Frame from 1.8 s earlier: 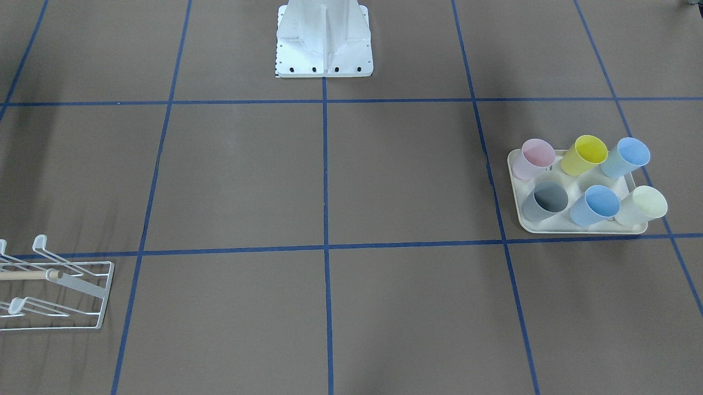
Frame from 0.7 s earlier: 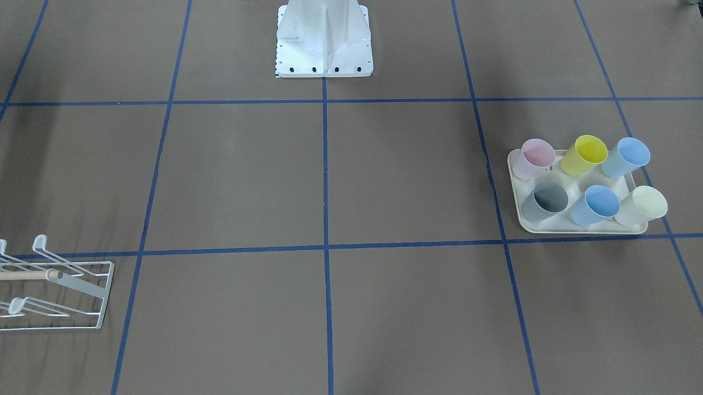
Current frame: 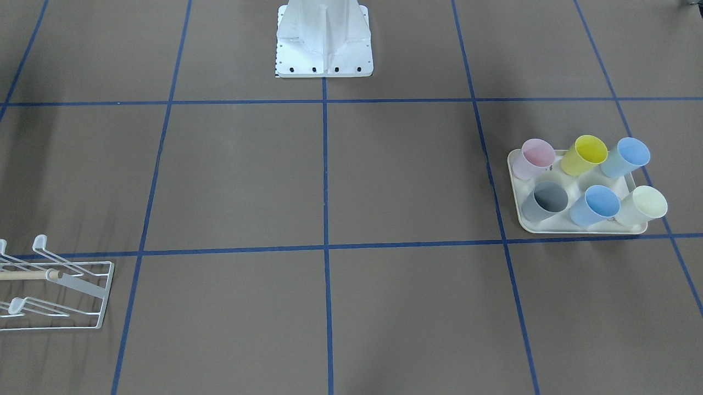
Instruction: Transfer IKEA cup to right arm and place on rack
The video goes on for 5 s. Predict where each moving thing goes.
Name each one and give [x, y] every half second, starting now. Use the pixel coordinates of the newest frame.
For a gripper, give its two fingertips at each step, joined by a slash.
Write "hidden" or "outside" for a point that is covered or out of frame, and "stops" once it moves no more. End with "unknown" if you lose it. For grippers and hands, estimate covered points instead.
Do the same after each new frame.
robot's left gripper: outside outside outside outside/[682, 182] [691, 204]/[653, 196] [691, 209]/[654, 202] [681, 210]/[649, 204] [663, 209]/[645, 206] [668, 206]/[667, 206] outside outside
robot's right gripper: outside outside outside outside outside outside outside outside outside outside [14, 183]/outside

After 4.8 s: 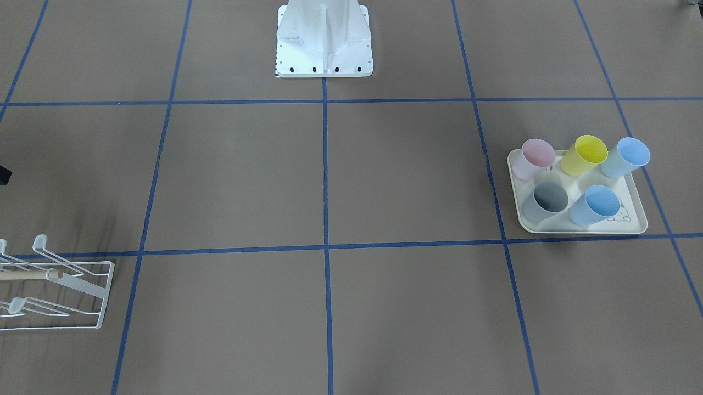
white cup: hidden hidden [523, 261] [463, 245] [402, 225] [375, 208] [348, 192] [333, 181] [319, 171] [306, 161] [302, 157]
robot's left gripper: outside outside [583, 259]/[583, 259] [451, 236]/[451, 236] [390, 218]/[390, 218] [361, 199]/[362, 199] [347, 184]/[347, 184] [317, 165]/[318, 165] [307, 157]/[308, 157] [305, 150]/[305, 150] [302, 147]/[303, 148]
robot's right gripper: [7, 179]/outside [48, 195]/outside [150, 202]/[109, 206] [204, 187]/[175, 194] [245, 164]/[224, 177] [292, 143]/[276, 158] [297, 142]/[281, 158] [298, 144]/[282, 159] [298, 145]/[281, 160] stops

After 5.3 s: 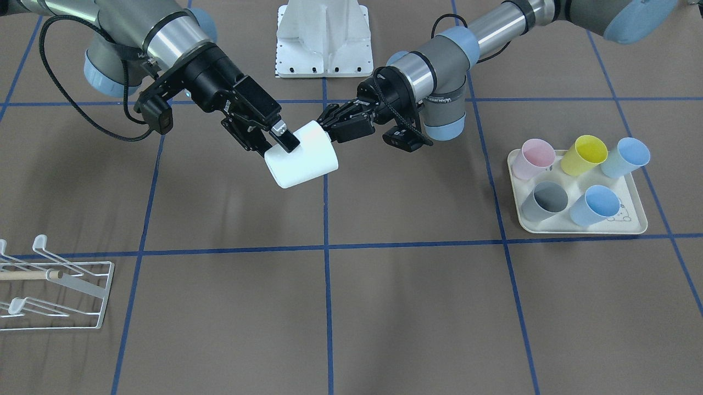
white cup: [301, 155] [296, 152] [292, 149] [287, 149] [279, 154] [192, 195] [94, 239] hidden hidden hidden hidden
robot's left gripper: [302, 147]/[302, 147] [297, 144]/[297, 144] [292, 140]/[292, 140] [289, 139]/[292, 141] [289, 134]/[307, 143] [291, 135]/[309, 138] [299, 158]/[297, 146] [306, 177]/[289, 163] stops
robot's right gripper: [296, 149]/[281, 164] [296, 153]/[281, 167] [295, 155]/[280, 169] [296, 162]/[285, 171] [285, 168]/[276, 176] [217, 202]/[208, 210] [114, 254]/[90, 257] outside outside outside outside

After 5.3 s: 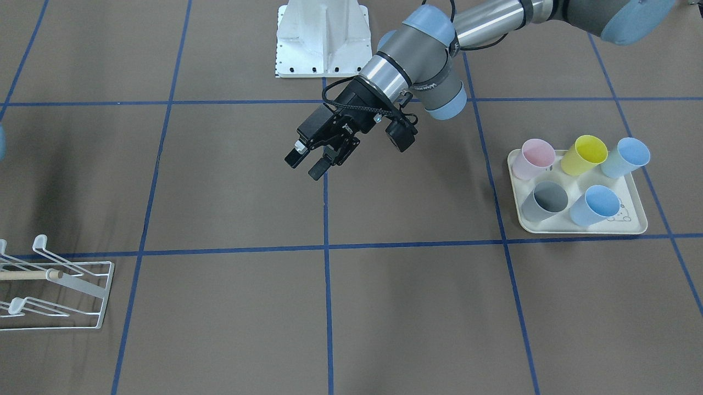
robot's left gripper: [310, 178]/[288, 166] [310, 178]/[289, 166] [310, 178]/[288, 166] [309, 178]/[288, 166] [309, 176]/[287, 164] [318, 155]/[287, 138] [425, 154]/[389, 137] [549, 177]/[508, 160] [647, 209]/[600, 193] [678, 228]/[632, 212] [664, 231]/[621, 216]
robot's right gripper: outside outside outside outside outside outside outside [61, 188]/[44, 203] [141, 180]/[121, 196] [171, 177]/[150, 194] [177, 176]/[156, 193]

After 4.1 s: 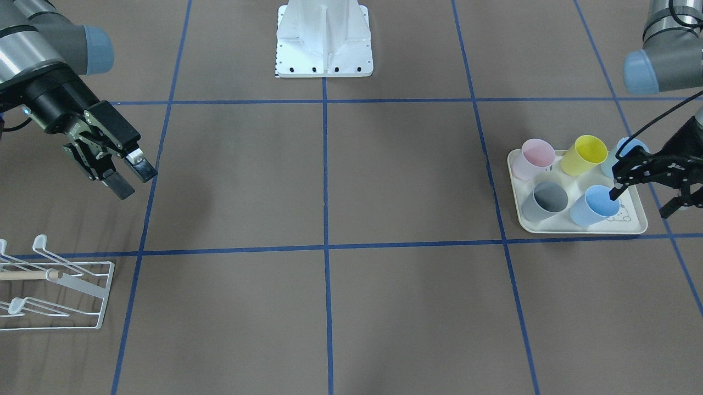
robot's left gripper: [659, 215]/[612, 198] [678, 230]/[632, 214] [657, 230]/[615, 215] [650, 228]/[608, 213] [648, 227]/[607, 212] [640, 225]/[601, 210] [630, 224]/[599, 212] [621, 222]/[603, 214] [622, 220]/[604, 213] [618, 217]/[607, 213] [616, 215]/[609, 212]
robot's right gripper: [152, 179]/[131, 196] [173, 176]/[152, 193] stops

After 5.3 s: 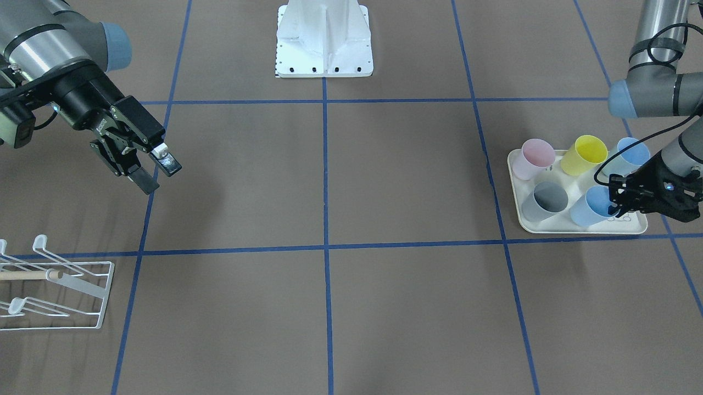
light blue cup: [595, 205] [618, 219] [640, 233] [630, 237] [560, 221] [491, 199] [421, 176] [362, 155] [341, 144] [328, 136] [315, 128]
robot's left gripper: [615, 209]/[615, 208] [664, 204]/[663, 203] [688, 232]/[687, 232] [665, 232]/[664, 232] [575, 214]/[575, 214] [461, 190]/[462, 190] [386, 165]/[386, 165] [361, 148]/[362, 148] [338, 136]/[339, 136] [324, 128]/[324, 128] [316, 122]/[317, 122]
robot's right gripper: [177, 174]/[156, 191] [177, 174]/[156, 191] [177, 173]/[156, 190] [178, 171]/[158, 189] [179, 163]/[161, 181] [196, 144]/[184, 165] [257, 120]/[248, 144] [298, 107]/[288, 133] [306, 108]/[294, 133] [310, 112]/[298, 136] [310, 112]/[298, 136]

